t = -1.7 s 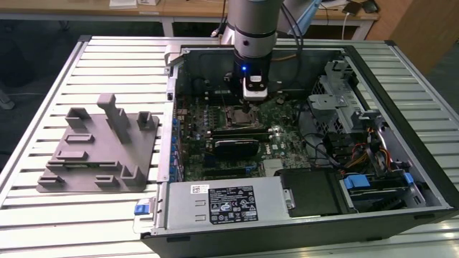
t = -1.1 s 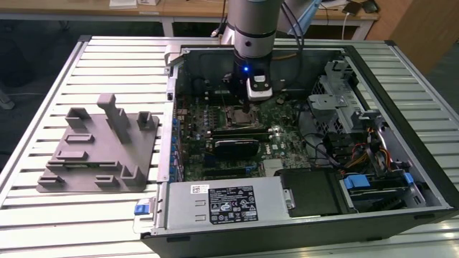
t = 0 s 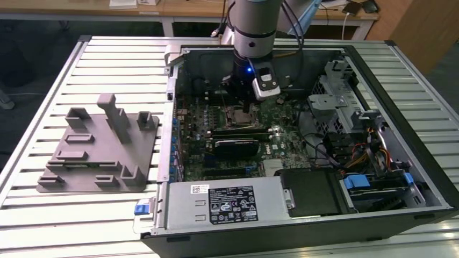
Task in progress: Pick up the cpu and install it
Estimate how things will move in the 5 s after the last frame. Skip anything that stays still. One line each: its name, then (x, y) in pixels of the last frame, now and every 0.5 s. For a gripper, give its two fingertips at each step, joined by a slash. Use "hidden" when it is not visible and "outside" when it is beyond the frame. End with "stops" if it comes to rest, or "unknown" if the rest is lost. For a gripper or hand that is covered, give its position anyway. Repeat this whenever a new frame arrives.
gripper: (246, 113)/(245, 113) (245, 113)/(245, 113) (245, 113)/(245, 113) (245, 113)/(245, 113) (244, 113)/(244, 113) (242, 114)/(242, 114) (240, 115)/(240, 115) (237, 115)/(237, 115) (233, 116)/(233, 116) (230, 117)/(230, 117) (228, 118)/(228, 118)

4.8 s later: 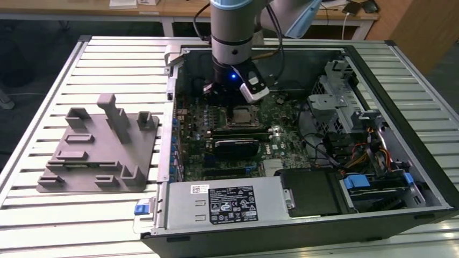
gripper: (229, 117)/(229, 117) (228, 118)/(228, 118) (229, 118)/(228, 118) (230, 118)/(230, 118) (231, 118)/(231, 118) (232, 118)/(232, 118) (233, 118)/(232, 118) (233, 117)/(232, 117) (233, 115)/(233, 115) (234, 115)/(233, 115) (238, 115)/(238, 115)

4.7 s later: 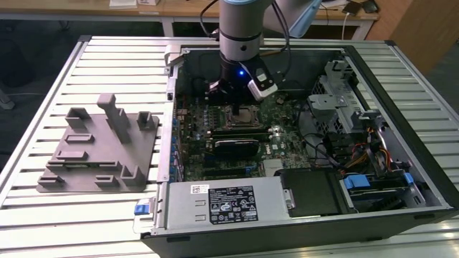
gripper: (235, 115)/(235, 115) (241, 115)/(241, 115) (243, 115)/(243, 115) (243, 114)/(243, 114) (244, 112)/(243, 112) (244, 111)/(244, 111) stops

